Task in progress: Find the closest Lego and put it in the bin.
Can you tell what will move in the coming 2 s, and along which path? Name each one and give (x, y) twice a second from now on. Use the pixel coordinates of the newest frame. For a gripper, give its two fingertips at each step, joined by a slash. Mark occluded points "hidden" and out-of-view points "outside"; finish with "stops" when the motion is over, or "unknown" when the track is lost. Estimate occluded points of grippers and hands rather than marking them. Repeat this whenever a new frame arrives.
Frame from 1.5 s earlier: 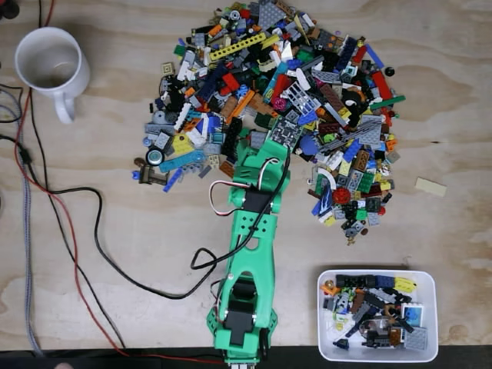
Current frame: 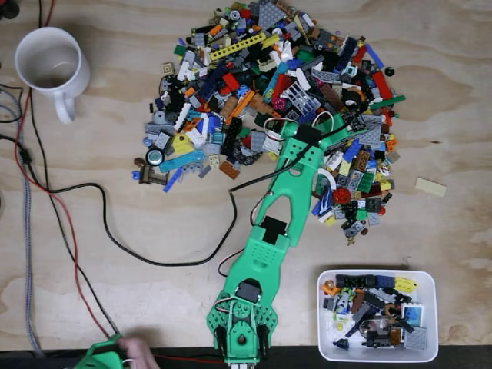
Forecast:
gripper: (303, 170)/(300, 157) (306, 163)/(305, 159) (321, 169)/(320, 165) (370, 280)/(371, 275) (378, 303)/(385, 287)

